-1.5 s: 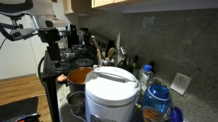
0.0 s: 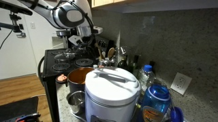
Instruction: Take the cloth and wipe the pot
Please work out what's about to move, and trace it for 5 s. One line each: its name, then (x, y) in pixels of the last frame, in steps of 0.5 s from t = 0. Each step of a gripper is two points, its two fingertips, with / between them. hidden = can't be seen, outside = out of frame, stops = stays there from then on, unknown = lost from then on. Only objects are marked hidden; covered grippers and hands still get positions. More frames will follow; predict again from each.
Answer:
gripper: (98, 62)/(92, 58) (111, 66)/(104, 63) (119, 72)/(112, 68) (122, 73)/(115, 69) (126, 69)/(118, 67) (123, 70)/(114, 68) (123, 77)/(114, 74) (119, 80)/(110, 76) (116, 81)/(110, 79) (113, 81)/(113, 81) (114, 79)/(114, 79)

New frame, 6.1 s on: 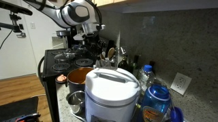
grey cloth: (103, 69) (90, 65) (81, 67) (77, 75) (77, 81) (78, 83) (78, 82) stops
black pot with orange interior: (81, 81) (81, 81) (81, 81) (81, 81) (78, 82) (77, 82) (76, 82) (75, 80) stops
gripper: (99, 60)/(99, 60) (88, 51)/(87, 51) (77, 55)/(77, 55) (72, 70)/(72, 70) (68, 84)/(68, 84) (77, 84)/(77, 84) (80, 75)/(80, 75) (74, 79)/(74, 79) (82, 81)/(82, 81) (79, 74)/(79, 74) (75, 77)/(75, 77)

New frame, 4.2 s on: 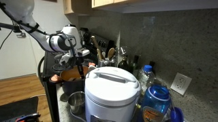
grey cloth: (78, 82) (79, 81) (79, 80) (79, 79) (79, 78) (80, 77) (81, 76) (85, 72) (92, 66) hidden hidden
gripper: (83, 78)/(83, 78) (76, 74)/(76, 74) (78, 78)/(78, 78) (81, 74)/(81, 74) (75, 73)/(75, 73) (72, 79)/(72, 79) (78, 78)/(78, 78) (84, 65)/(84, 65) (95, 53)/(95, 53) (107, 46)/(107, 46) (115, 59)/(115, 59)

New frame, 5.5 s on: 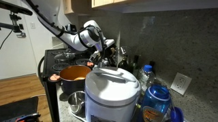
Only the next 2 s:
gripper: (117, 71)/(117, 71) (115, 70)/(115, 68) (106, 65)/(106, 61) (88, 57)/(89, 54) (71, 54)/(70, 50)

